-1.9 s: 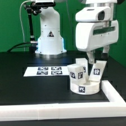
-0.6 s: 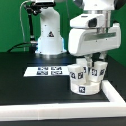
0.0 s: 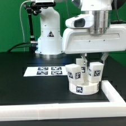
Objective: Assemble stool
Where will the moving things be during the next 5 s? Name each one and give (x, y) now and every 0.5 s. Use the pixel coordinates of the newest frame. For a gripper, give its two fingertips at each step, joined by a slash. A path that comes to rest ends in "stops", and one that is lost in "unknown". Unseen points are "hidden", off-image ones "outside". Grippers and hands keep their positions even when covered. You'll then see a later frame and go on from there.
round white stool seat: (84, 87) (84, 87) (85, 87) (86, 86) (87, 85) (87, 85) (87, 84) (86, 84) stops
white tagged stool leg: (95, 72) (94, 72) (94, 72) (95, 72) (95, 72) (94, 71) (94, 71) (91, 71) stops
white tagged stool leg: (75, 74) (75, 74) (76, 74) (79, 74) (78, 72) (78, 71) (77, 70) (75, 71) stops
white tagged stool leg: (82, 69) (82, 69) (82, 69) (84, 68) (86, 67) (88, 67) (90, 67) (88, 67) stops
gripper: (89, 66)/(100, 65) (89, 66)/(100, 66) (92, 65)/(102, 66) (95, 65)/(103, 67) (97, 64)/(102, 67) (97, 65)/(99, 68) (99, 65)/(98, 68) (101, 63)/(99, 69) (103, 57)/(103, 63) (100, 57)/(106, 63) (96, 56)/(111, 60)

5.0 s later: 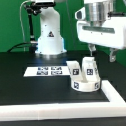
white tagged stool leg: (75, 71) (75, 71) (75, 71) (75, 71) (75, 71) (75, 71) (75, 71) (73, 70) stops
gripper: (96, 56)/(111, 60) (92, 57)/(112, 59) (88, 59)/(110, 58) (87, 61)/(106, 58) (87, 62)/(100, 58) (85, 66)/(98, 62) (85, 68)/(97, 64) (88, 68)/(95, 66) (86, 68)/(96, 66) (86, 67)/(96, 67) (86, 66)/(97, 67)

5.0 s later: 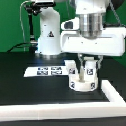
round white stool seat: (83, 83) (86, 83) (88, 83) stops
white tagged stool leg: (91, 71) (91, 71) (92, 72) (93, 72) stops
white tagged stool leg: (72, 70) (74, 69) (76, 69) stops
white tagged stool leg: (87, 67) (93, 67) (96, 67) (96, 67) (97, 67) (97, 68) stops
gripper: (86, 66)/(97, 67) (87, 67)/(94, 68) (88, 67)/(93, 69) (90, 66)/(92, 69) (92, 67)/(90, 69) (93, 65)/(90, 70) (96, 57)/(94, 61) (94, 57)/(98, 60) (91, 57)/(106, 58) (88, 58)/(108, 57) (88, 60)/(108, 57)

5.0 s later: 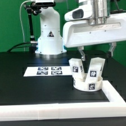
white tagged stool leg: (94, 73) (94, 73) (94, 73) (94, 73) (94, 73) (93, 73) (90, 73) (90, 73) (89, 74) (88, 74) (87, 74)
white tagged stool leg: (97, 68) (97, 68) (97, 68) (97, 67) (97, 67) (97, 68) (97, 68) (98, 68) (99, 69) (99, 69) (100, 69)
gripper: (88, 60)/(108, 57) (87, 60)/(104, 57) (90, 61)/(98, 58) (93, 65)/(96, 61) (92, 68)/(95, 64) (92, 67)/(94, 65) (86, 68)/(93, 66) (85, 67)/(94, 66) (84, 67)/(95, 67) (83, 67)/(94, 67) (79, 66)/(99, 68)

